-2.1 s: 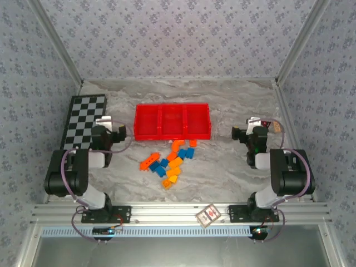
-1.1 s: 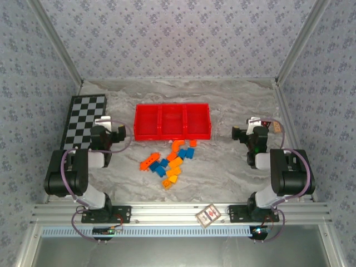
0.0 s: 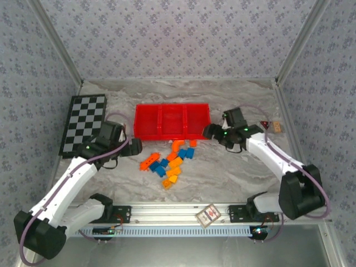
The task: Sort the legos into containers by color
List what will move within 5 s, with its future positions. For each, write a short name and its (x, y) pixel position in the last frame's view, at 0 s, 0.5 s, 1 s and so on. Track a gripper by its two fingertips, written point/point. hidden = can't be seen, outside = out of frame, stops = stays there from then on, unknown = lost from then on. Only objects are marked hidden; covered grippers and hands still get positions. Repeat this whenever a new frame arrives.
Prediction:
blue lego brick: (190, 153) (190, 153) (190, 153) (190, 153) (191, 155) (192, 156) (195, 154) (197, 134) (199, 120) (196, 126) (197, 128)
robot's left gripper: (116, 148)/(137, 145) (109, 151)/(130, 149) (108, 152)/(130, 150) (109, 153)/(130, 150) stops
robot's right gripper: (206, 134)/(219, 141) (188, 144)/(201, 149) (184, 141)/(196, 144) (187, 146)/(197, 148) (190, 149)/(199, 151) (189, 151)/(198, 153) (190, 154)/(197, 154) (189, 122)/(195, 122) (194, 117)/(200, 117) (190, 121)/(198, 121) (190, 122)/(199, 122)

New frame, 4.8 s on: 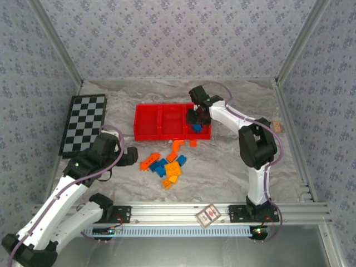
red three-compartment tray: (172, 121) (172, 121) (172, 121) (172, 121) (172, 121) (172, 121) (172, 121) (172, 121) (172, 122) (174, 128) (176, 132)
blue lego brick: (197, 128) hidden (197, 128) (197, 128) (197, 128) (197, 128) hidden (197, 128) (196, 128) (199, 135) (202, 139)
blue lego brick: (181, 161) (181, 161) (181, 161) (181, 161) (181, 161) (184, 160) hidden (198, 116) (196, 119) (197, 125) (199, 129)
curved orange lego: (177, 145) (177, 145) hidden hidden hidden hidden (177, 145) (177, 145) (177, 145) (180, 150) (183, 154)
robot's right gripper: (190, 121)/(199, 121) (186, 131)/(200, 132) (175, 148)/(188, 152) (177, 154)/(189, 157) (178, 157)/(188, 160) (182, 157)/(188, 159) (186, 144)/(192, 144) (195, 112)/(200, 112) (192, 115)/(200, 115) (192, 116)/(202, 116) (195, 117)/(205, 118)

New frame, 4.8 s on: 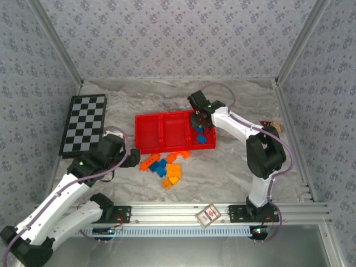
red three-compartment tray: (175, 132) (176, 132) (177, 133) (177, 133) (177, 132) (175, 124) (174, 123) (174, 123) (174, 123) (173, 123) (176, 116)
blue lego brick: (201, 139) (204, 138) (207, 137) hidden hidden hidden hidden (202, 120) (202, 119) (202, 118) (205, 113)
blue lego brick: (199, 129) (199, 130) (200, 132) hidden hidden hidden hidden (194, 116) (194, 115) (194, 115) (198, 110)
robot's right gripper: (195, 123)/(205, 123) (195, 110)/(205, 111) (195, 127)/(205, 128) (182, 150)/(191, 150) (177, 155)/(186, 154) (175, 144)/(184, 143) (183, 132)/(194, 132) (182, 109)/(192, 108) (182, 115)/(191, 113) (183, 116)/(187, 115) (183, 115)/(187, 113)

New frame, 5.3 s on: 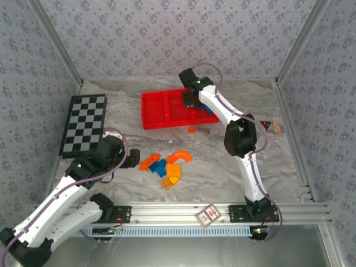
red three-compartment tray: (180, 108) (179, 111) (179, 114) (177, 122) (179, 113) (180, 112) (177, 115) stops
blue lego brick: (209, 110) (208, 114) (208, 118) (207, 127) (207, 118) (208, 117) (206, 119) (206, 119) hidden hidden hidden
blue lego brick: (202, 106) (201, 110) (200, 114) (199, 122) (200, 113) (201, 112) (198, 114) hidden hidden hidden hidden
small square orange lego: (191, 130) (191, 131) (191, 133) (190, 141) stops
robot's right gripper: (190, 104)/(194, 104) (191, 103)/(195, 103) (191, 109)/(194, 109) (188, 120)/(192, 120) (189, 112)/(193, 112) (190, 110)/(193, 111) (185, 118)/(194, 117) (188, 116)/(199, 116) (185, 137)/(195, 132) (185, 140)/(195, 135) (185, 143)/(193, 139)

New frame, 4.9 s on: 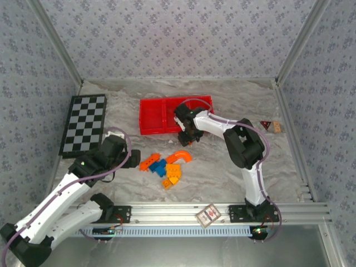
small square orange lego: (190, 141) (190, 141) hidden hidden hidden (177, 121) hidden hidden hidden hidden (177, 121)
curved orange lego: (184, 156) (184, 156) (184, 156) (184, 156) (184, 156) (184, 156) (184, 156) (184, 156) (185, 155) (186, 155) (184, 139)
robot's right gripper: (186, 143)/(194, 138) (185, 144)/(190, 140) (180, 136)/(185, 133) (172, 108)/(177, 106) (170, 114)/(180, 111) (177, 124)/(187, 119) (179, 156)/(184, 145) (182, 158)/(188, 147) (182, 159)/(188, 150) (184, 157)/(188, 151) (183, 143)/(188, 139)

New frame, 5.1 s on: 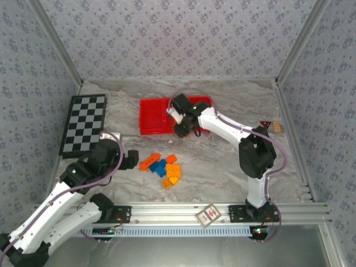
curved orange lego: (182, 132) (177, 113) (174, 113) (174, 119) (174, 119) hidden hidden hidden (174, 119) stops
rectangular orange lego: (171, 159) (171, 159) (171, 159) (171, 159) (171, 159) (174, 158) (178, 156) (182, 154) (188, 152) stops
robot's left gripper: (111, 152)/(133, 153) (112, 153)/(134, 153) (112, 153)/(134, 153) (115, 153)/(137, 155) stops
robot's right gripper: (180, 133)/(185, 129) (175, 103)/(181, 102) (168, 106)/(178, 105) (169, 110)/(182, 107) (180, 138)/(192, 133) (170, 157)/(180, 151) (169, 159)/(178, 153) (175, 156)/(183, 150) (185, 150)/(197, 144) (182, 152)/(197, 147) (183, 155)/(196, 149)

